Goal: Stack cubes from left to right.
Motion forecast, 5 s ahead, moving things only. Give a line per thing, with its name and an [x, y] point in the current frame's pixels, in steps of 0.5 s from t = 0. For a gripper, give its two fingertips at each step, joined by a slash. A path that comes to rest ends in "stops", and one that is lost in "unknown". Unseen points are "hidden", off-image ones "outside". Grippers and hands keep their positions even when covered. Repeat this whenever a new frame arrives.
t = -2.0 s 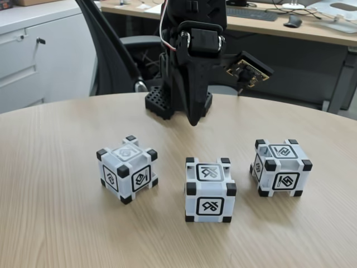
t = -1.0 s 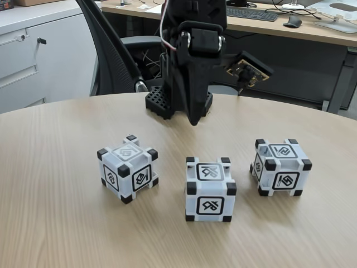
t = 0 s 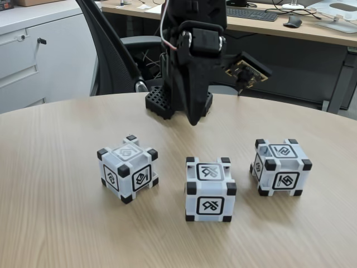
white cube with S-shaped symbol: [281, 167] [281, 167] [281, 167] [281, 167] [281, 167] [281, 167] [281, 167] [280, 165] [278, 158] [286, 154] [299, 136]
gripper: [196, 128]/[196, 128] [196, 122]/[196, 122] [199, 122]/[199, 122] [203, 131]/[203, 131] [201, 145]/[201, 145] [236, 141]/[236, 141] [266, 135]/[277, 153] [263, 137]/[287, 183] [262, 151]/[272, 176] [268, 150]/[282, 174] [289, 130]/[311, 145]

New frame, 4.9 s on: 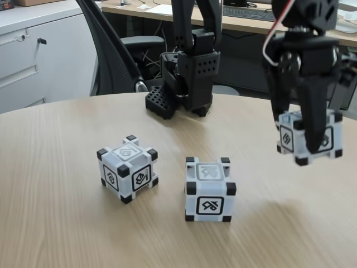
white cube with S-shaped symbol: [309, 136] [257, 137] [180, 135] [126, 130] [130, 123] [133, 118] [132, 117] [130, 117] [128, 117] [125, 123] [123, 129]
gripper: [285, 136]/[305, 153] [257, 135]/[273, 149] [172, 141]/[167, 156] [113, 131]/[94, 145] [133, 116]/[120, 135] [123, 113]/[109, 132] [118, 111]/[101, 129] [124, 113]/[109, 131] [125, 113]/[110, 133] [124, 112]/[108, 135] [145, 116]/[135, 145]

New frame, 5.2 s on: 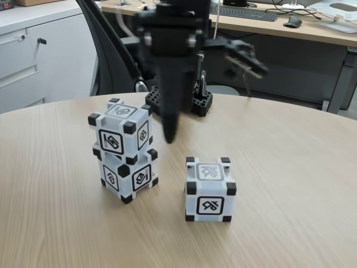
white cube with crossed-loop symbol: [210, 189] [210, 189] [210, 188] [214, 179] [217, 171] [211, 155] [162, 119] [127, 96] [126, 65] [126, 53] [123, 44]
gripper: [166, 118]/[164, 151] [202, 116]/[202, 158] [203, 144]/[207, 198] [202, 175]/[207, 231] [202, 185]/[203, 213] [210, 158]/[217, 175] [145, 135]/[135, 141] [118, 98]/[97, 83] [142, 82]/[124, 79] [149, 62]/[138, 63] [120, 57]/[108, 59]

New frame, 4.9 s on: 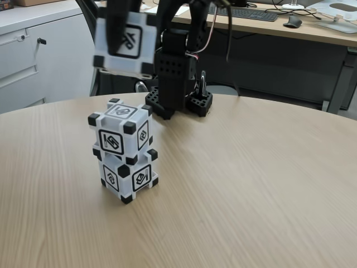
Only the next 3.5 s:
white cube with crossed-loop symbol: [126, 44] [110, 46] [113, 88] [111, 93] stops
gripper: [128, 59]/[117, 60] [114, 57]/[98, 59] [117, 88]/[100, 104] [116, 93]/[98, 117] [115, 93]/[103, 118] [115, 92]/[105, 117] [115, 91]/[103, 121] [116, 86]/[103, 128]

